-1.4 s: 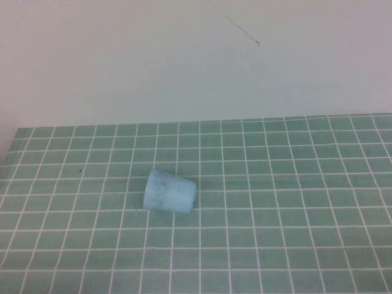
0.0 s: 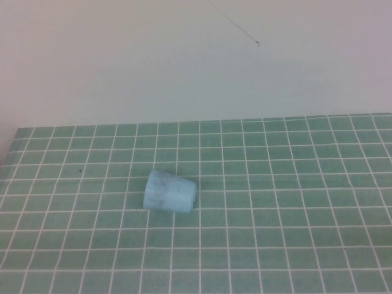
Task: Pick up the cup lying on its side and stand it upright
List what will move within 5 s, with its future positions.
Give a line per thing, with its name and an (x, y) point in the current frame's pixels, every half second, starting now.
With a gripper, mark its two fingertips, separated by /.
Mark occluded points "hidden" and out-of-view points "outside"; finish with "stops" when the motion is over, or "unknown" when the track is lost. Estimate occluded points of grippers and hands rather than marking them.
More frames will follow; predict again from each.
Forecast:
light blue cup: (170, 192) (170, 192) (170, 192) (170, 192) (170, 192) (170, 192) (175, 193) (192, 182) (254, 123) (307, 146) (360, 170)
robot's left gripper: outside outside outside (51, 255)/(51, 255) (119, 189)/(125, 188) (143, 181)/(162, 176) (160, 189)/(166, 187) (176, 194)/(177, 194) (248, 149)/(249, 149) (333, 203)/(333, 204) (348, 207)/(348, 208)
robot's right gripper: outside outside outside outside outside outside outside outside outside outside (371, 158)/(378, 155)

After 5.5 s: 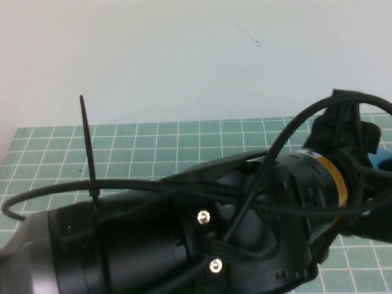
light blue cup: (371, 175) (298, 199) (289, 199) (287, 201) stops
robot's left gripper: (360, 150)/(348, 196) (207, 141)/(207, 141) (150, 205)/(150, 205) (181, 228)/(181, 228) (244, 156)/(244, 157) (242, 160)/(242, 160) (240, 165)/(240, 165) (238, 168)/(238, 168) (89, 176)/(89, 176) outside outside
robot's right gripper: (388, 169)/(389, 168) (314, 179)/(314, 179) (300, 174)/(300, 174) (294, 177)/(307, 169) (385, 137)/(385, 137) outside outside stops

